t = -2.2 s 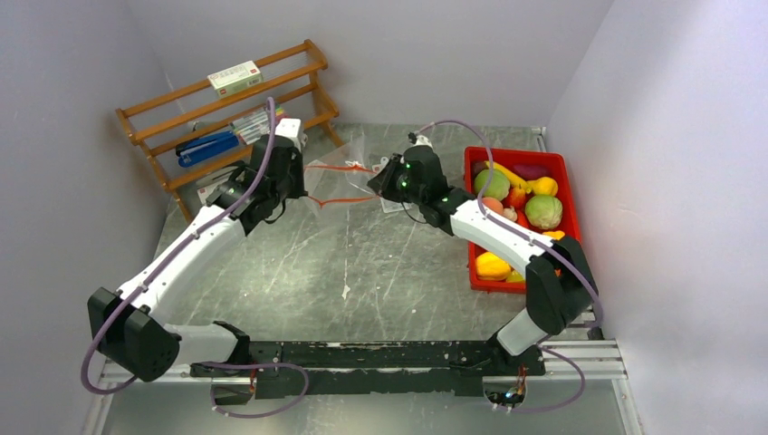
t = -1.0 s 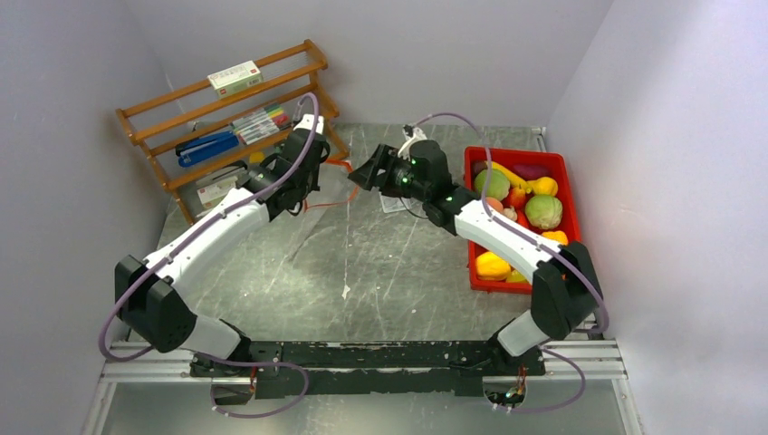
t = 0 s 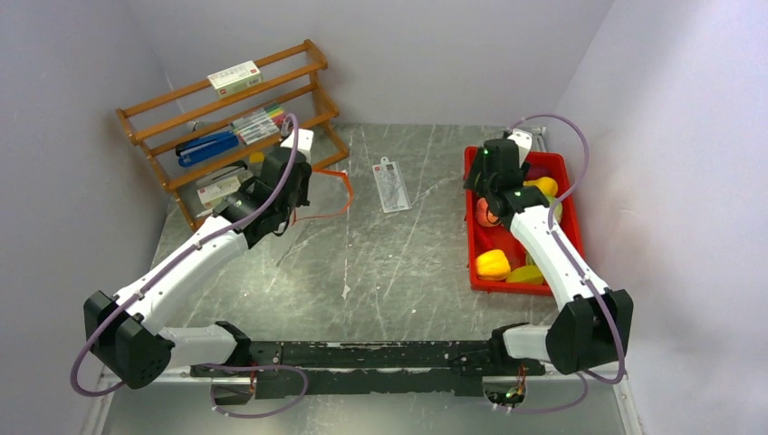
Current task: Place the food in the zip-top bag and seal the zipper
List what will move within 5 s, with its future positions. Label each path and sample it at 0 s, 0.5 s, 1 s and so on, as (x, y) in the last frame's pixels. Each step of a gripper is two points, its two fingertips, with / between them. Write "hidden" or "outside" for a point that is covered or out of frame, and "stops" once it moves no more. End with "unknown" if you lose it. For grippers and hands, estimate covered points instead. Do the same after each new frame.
clear zip-top bag with orange zipper: (318, 215) (320, 216) (320, 216) (320, 218) (321, 219) (322, 219) (322, 220) (322, 220) (325, 220) (330, 219) (335, 217)
orange-pink peach: (490, 210) (489, 212) (488, 214) (488, 214) (487, 214) (493, 208) (500, 201) (455, 183) (395, 188) (360, 197) (345, 202)
robot's left gripper: (298, 182)/(300, 183) (302, 184)/(305, 184) (303, 185)/(306, 186) (305, 186)/(307, 187) (306, 187)/(309, 188) (306, 187)/(308, 187) (306, 188)/(309, 189) (307, 186)/(310, 187) (312, 187)/(314, 187) (325, 185)/(328, 185) (333, 185)/(335, 185)
robot's right gripper: (476, 178)/(502, 187) (488, 191)/(512, 199) (484, 203)/(509, 210) (476, 204)/(504, 211) (478, 205)/(502, 211) (483, 202)/(506, 208) (494, 191)/(517, 201) (448, 170)/(474, 175) (382, 170)/(408, 168) (352, 195)/(372, 189) (336, 201)/(357, 195)

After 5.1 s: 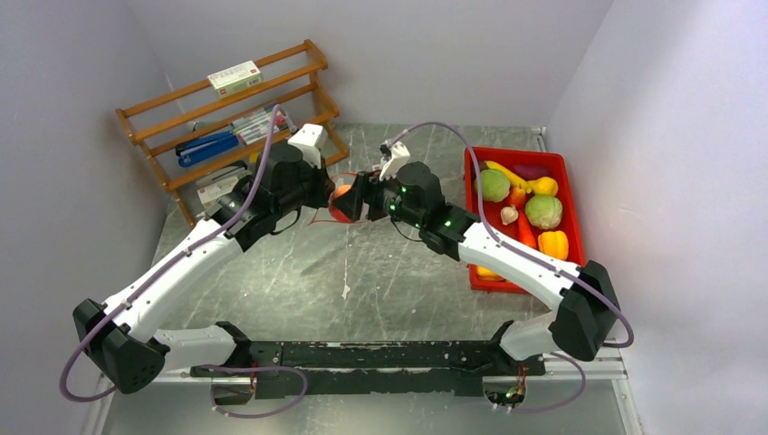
clear zip-top bag with orange zipper: (336, 216) (340, 216) (344, 216) (337, 214) (328, 215) (323, 218) stops
orange-pink peach: (343, 203) (345, 205) (343, 211) (341, 217) (334, 216) stops
robot's left gripper: (334, 185)/(336, 186) (336, 186)/(338, 186) (334, 184)/(336, 184) (327, 183)/(329, 183) (318, 180)/(321, 181) (312, 188)/(314, 189) (311, 193)/(314, 193) stops
robot's right gripper: (335, 201)/(357, 196) (341, 197)/(366, 192) (337, 185)/(365, 181) (355, 188)/(381, 195) (396, 172)/(424, 178) (458, 162)/(482, 173) (499, 196)/(516, 208) (509, 208)/(522, 221) (508, 208)/(521, 222) (505, 209)/(518, 224) (502, 210)/(514, 222)

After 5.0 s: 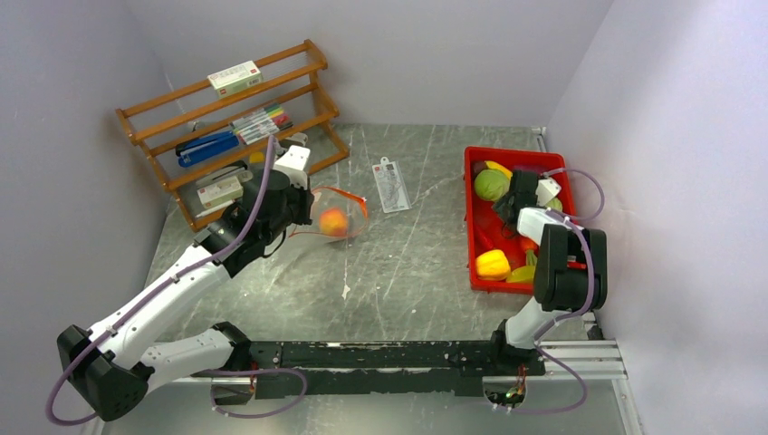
white garlic bulb: hidden hidden hidden hidden (435, 170) (378, 173) (333, 199) (325, 202) (323, 208) (319, 230) (319, 232)
robot's right gripper: (502, 210)/(514, 222) (499, 210)/(510, 220) (500, 199)/(512, 210) (488, 177)/(501, 185) (427, 172)/(441, 176) (371, 179)/(383, 180) (327, 201)/(340, 200) (321, 209)/(337, 207) (319, 215)/(338, 212) (323, 210)/(342, 205) (377, 164)/(399, 161)

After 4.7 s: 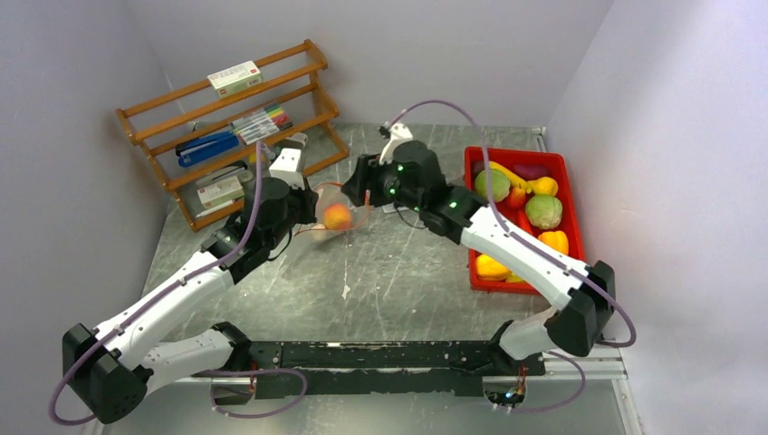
robot's right gripper: (343, 187)/(364, 183) (422, 149)/(444, 150) (465, 163)/(486, 167) (487, 168)/(505, 174) (509, 170)/(529, 178) (494, 172)/(519, 184) (487, 172)/(503, 197) (492, 166)/(499, 198) (492, 171)/(495, 203) stops

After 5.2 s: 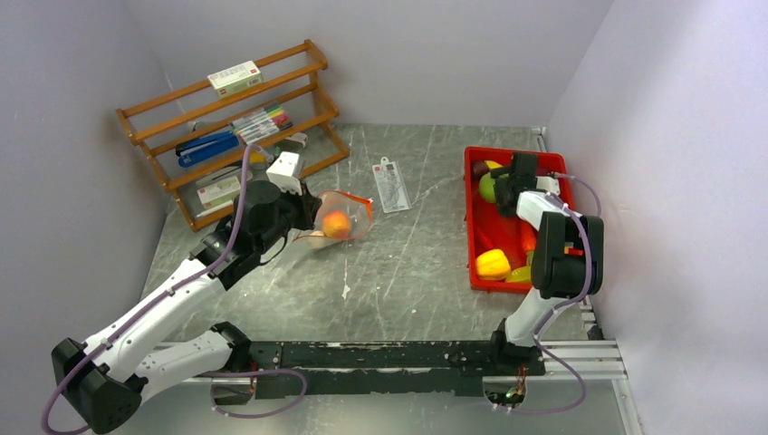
light green cabbage: (496, 186) (499, 187) (498, 177) (464, 171) (407, 179) (358, 197) (347, 206) (352, 217) (349, 224) stops
robot's left gripper: (319, 199)/(321, 200) (319, 200)/(322, 200) (320, 201)/(323, 201) (326, 201)/(328, 202) (330, 199)/(332, 199) (330, 199)/(333, 199) (329, 201)/(331, 201) (330, 198)/(332, 198) (334, 193)/(337, 193) (334, 197)/(336, 198) (343, 186)/(345, 186)
robot's right gripper: (494, 176)/(499, 201) (495, 179)/(504, 202) (495, 169)/(510, 188) (459, 167)/(478, 179) (403, 179)/(421, 182) (351, 203)/(369, 197) (340, 212)/(360, 204) (348, 223)/(369, 216) (337, 219)/(359, 216) (336, 227)/(357, 231) (334, 225)/(356, 233)

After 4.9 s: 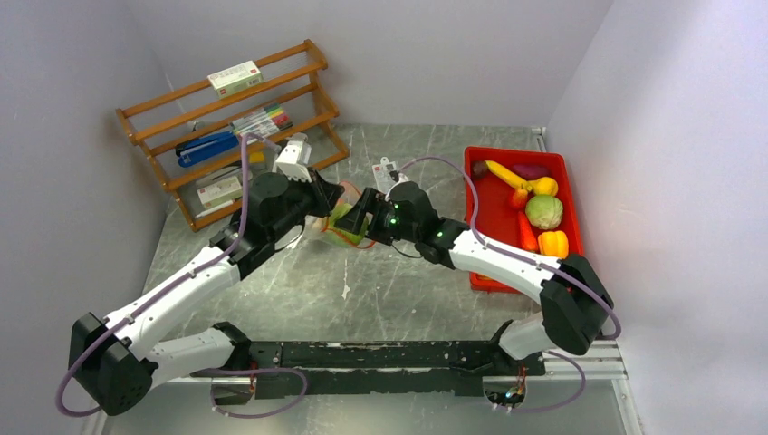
light green cabbage: (346, 225) (337, 234) (336, 231) stops
robot's left gripper: (342, 187)/(344, 187) (337, 196)/(339, 196) (330, 200)/(332, 200) (326, 205)/(328, 206) stops
robot's right gripper: (337, 224)/(358, 232) (327, 230)/(353, 237) (339, 218)/(366, 219) (385, 171)/(421, 173) (457, 159)/(488, 166) (498, 173)/(518, 177) (510, 186)/(529, 193) (511, 187)/(531, 194) (515, 187)/(529, 191) (513, 191)/(529, 195) (507, 192)/(518, 195)

